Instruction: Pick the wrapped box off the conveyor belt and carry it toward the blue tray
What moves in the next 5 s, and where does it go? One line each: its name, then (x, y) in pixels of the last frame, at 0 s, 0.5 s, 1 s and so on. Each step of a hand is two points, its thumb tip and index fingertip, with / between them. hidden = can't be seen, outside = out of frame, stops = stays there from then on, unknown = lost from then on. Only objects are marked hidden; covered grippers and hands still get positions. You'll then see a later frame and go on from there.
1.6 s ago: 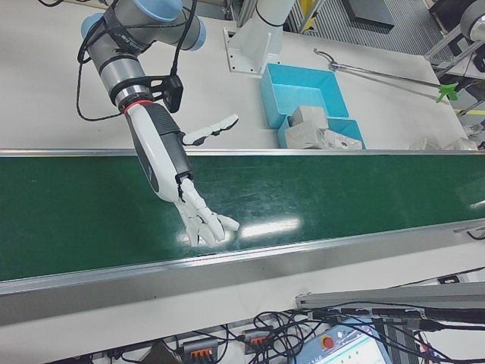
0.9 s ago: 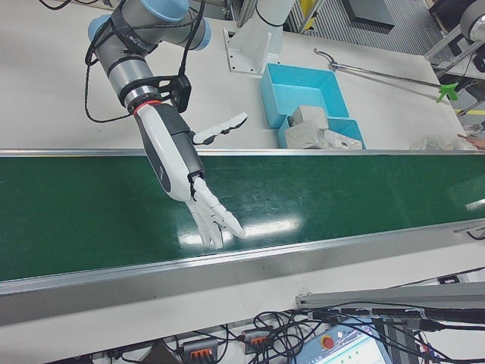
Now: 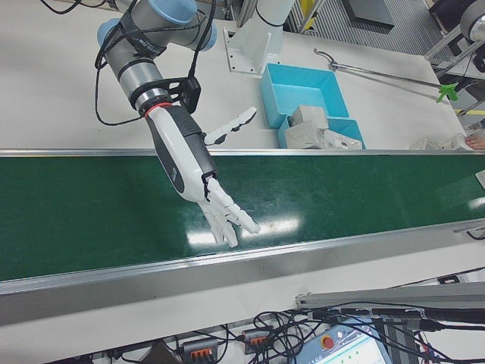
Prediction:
plastic-wrapped white box: (483, 177) (483, 177) (483, 177) (483, 177) (481, 176) (478, 175) (471, 174) (464, 174) (456, 175) (448, 175) (440, 175)
white five-fingered robot hand: (255, 109)/(259, 230) (262, 113)/(270, 225) (269, 117)/(282, 219) (276, 120)/(293, 214) (291, 125)/(310, 211) (306, 130)/(328, 208) (307, 130)/(328, 209) (306, 130)/(327, 211) (305, 131)/(324, 213) (304, 133)/(321, 215) (303, 133)/(320, 217)

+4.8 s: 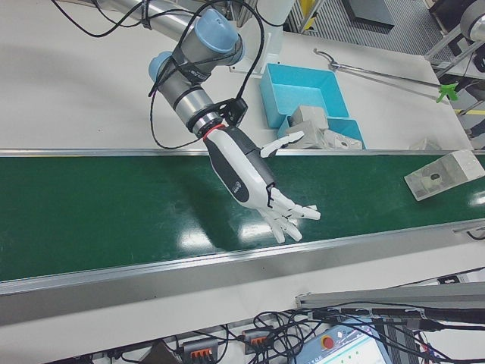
plastic-wrapped white box: (444, 175) (435, 175) (427, 175) (417, 175) (407, 176) (398, 176) (387, 176) (377, 177) (371, 174) (365, 170) (366, 140)
white five-fingered robot hand: (303, 133)/(320, 217) (303, 133)/(319, 217) (302, 133)/(319, 216) (307, 135)/(324, 215) (317, 139)/(335, 213) (328, 143)/(346, 211) (336, 143)/(356, 209) (345, 142)/(364, 207) (349, 148)/(372, 198) (353, 152)/(380, 188) (354, 122)/(379, 160)

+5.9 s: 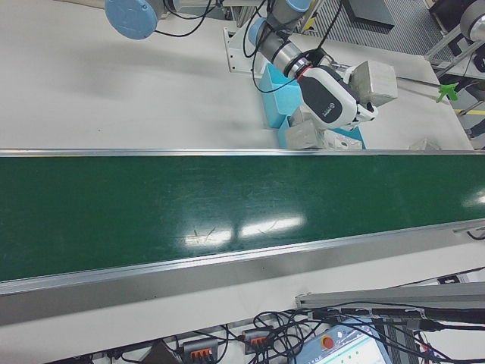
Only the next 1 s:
plastic-wrapped white box: (366, 86) (357, 107) (349, 128)
white five-fingered robot hand: (356, 67)/(377, 110) (356, 76)/(380, 122) (356, 85)/(383, 134)

